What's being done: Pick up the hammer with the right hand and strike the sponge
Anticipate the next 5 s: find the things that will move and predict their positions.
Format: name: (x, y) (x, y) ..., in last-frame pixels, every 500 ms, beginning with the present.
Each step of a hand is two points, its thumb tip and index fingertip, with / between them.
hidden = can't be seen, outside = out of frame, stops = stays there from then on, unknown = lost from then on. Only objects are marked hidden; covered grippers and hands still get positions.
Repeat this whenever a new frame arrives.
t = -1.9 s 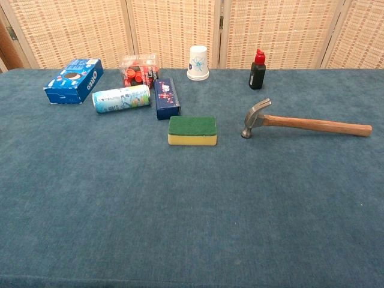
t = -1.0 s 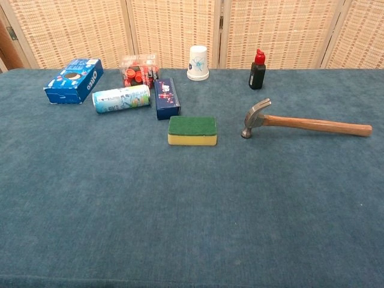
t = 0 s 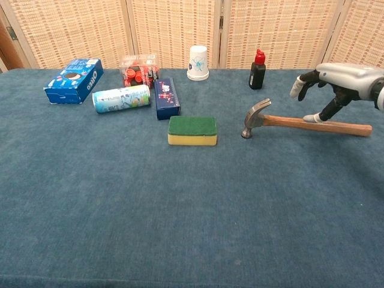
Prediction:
claw hammer with wooden handle: (300, 122) (300, 122) (300, 122) (300, 122) (300, 122) (300, 122) (300, 123) (300, 123) (298, 120) (297, 106) (299, 88)
right robot hand: (304, 118)/(292, 96) (292, 125)/(283, 112) (284, 130)/(276, 115) (279, 132)/(271, 117) (280, 131)/(274, 118) (281, 128)/(275, 118) (282, 126)/(276, 120) (282, 126)/(276, 125) (281, 123)/(274, 126) (279, 110)/(271, 112) (281, 91)/(272, 95)

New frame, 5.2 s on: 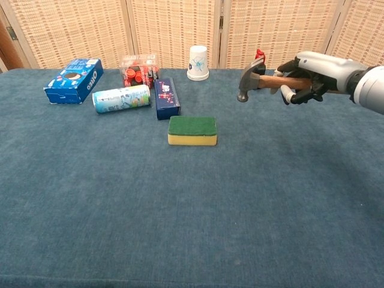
claw hammer with wooden handle: (302, 84) (294, 87) (278, 87) (260, 97) (251, 104) (253, 92) (254, 106) (254, 95) (292, 86) (297, 120) (295, 140)
right robot hand: (283, 87)/(273, 92) (277, 90)/(265, 96) (261, 90)/(250, 97) (243, 100)/(233, 106) (233, 107)/(225, 112) (236, 95)/(227, 101) (236, 110)/(227, 115) (237, 97)/(228, 103) (274, 87)/(265, 93) (275, 105)/(268, 81) (320, 101)/(312, 51)

